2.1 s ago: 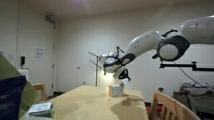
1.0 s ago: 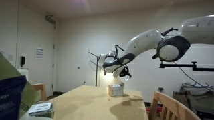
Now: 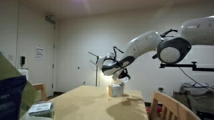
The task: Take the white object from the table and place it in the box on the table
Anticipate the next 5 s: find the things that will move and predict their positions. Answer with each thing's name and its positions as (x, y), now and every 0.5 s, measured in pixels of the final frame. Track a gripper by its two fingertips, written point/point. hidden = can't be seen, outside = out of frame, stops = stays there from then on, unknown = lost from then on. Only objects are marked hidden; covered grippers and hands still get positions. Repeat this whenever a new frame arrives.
gripper: (129, 76)/(129, 76) (128, 77)/(128, 77) (127, 78)/(127, 78) (125, 79)/(125, 79) (126, 79)/(125, 79) (128, 80)/(128, 80) (128, 79)/(128, 79) (127, 77)/(126, 78) stops

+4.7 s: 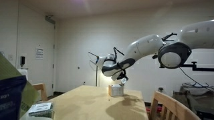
small white packet: (124, 81) (125, 77) (125, 74) (125, 75) (125, 75) (125, 75) (125, 76) (123, 77) (119, 78) (119, 80) (121, 81)
gripper: (127, 77)/(126, 78) (128, 74)/(128, 74) (128, 71)/(128, 72) (128, 72)/(128, 72) (128, 72)/(128, 72) (128, 72)/(128, 72) (128, 73)/(128, 73) (128, 73)/(128, 74) (122, 75)/(122, 75) (122, 77)/(122, 77) (124, 78)/(124, 78)

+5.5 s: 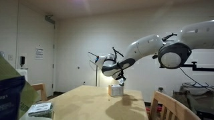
gripper: (124, 78)/(124, 78) (124, 79)/(124, 80) (125, 80)/(125, 80) (126, 80)/(126, 80) (127, 81)/(127, 81) (128, 81)/(127, 81) (127, 82)/(127, 82) (127, 80)/(127, 81) (127, 80)/(127, 80) (127, 81)/(127, 81) (126, 83)/(126, 83)

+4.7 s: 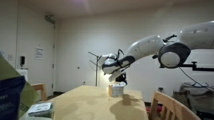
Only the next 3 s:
gripper: (126, 82)/(126, 82) (127, 82)/(125, 84) (128, 80)/(122, 85) (128, 78)/(121, 83) (119, 72)/(112, 77) (110, 74)/(104, 79) (103, 74)/(99, 80)

